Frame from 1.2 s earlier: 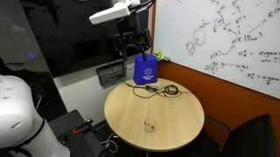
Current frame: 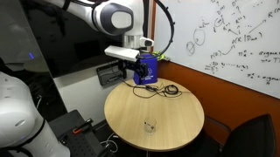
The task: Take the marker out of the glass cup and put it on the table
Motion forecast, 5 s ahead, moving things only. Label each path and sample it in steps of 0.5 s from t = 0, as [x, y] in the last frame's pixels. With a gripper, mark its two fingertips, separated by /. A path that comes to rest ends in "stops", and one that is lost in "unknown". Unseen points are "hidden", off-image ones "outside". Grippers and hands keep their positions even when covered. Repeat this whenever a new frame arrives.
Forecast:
black and white marker: [149, 126] [149, 126] [149, 126] [149, 126] [149, 126] [149, 126] [149, 126] [149, 126] [149, 126] [149, 124] [148, 118]
gripper: [141, 83]/[126, 78] [147, 101]/[135, 95] [148, 105]/[136, 98] [147, 109]/[136, 102] [148, 115]/[143, 111] [152, 119]/[147, 114] [152, 122]/[149, 118] [151, 125]/[148, 121] [149, 127]/[146, 123] [149, 125]/[148, 124] [149, 120]/[148, 119]

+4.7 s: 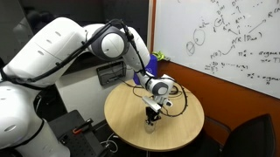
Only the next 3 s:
black and white marker: [149, 123] [148, 114] [140, 106] [132, 109] [130, 114] stops
gripper: [149, 124]/[148, 123] [147, 115]/[146, 114] [140, 107]/[139, 106] [132, 111]/[131, 110] [132, 110]/[128, 108] [139, 108]/[129, 105] [138, 104]/[127, 101]

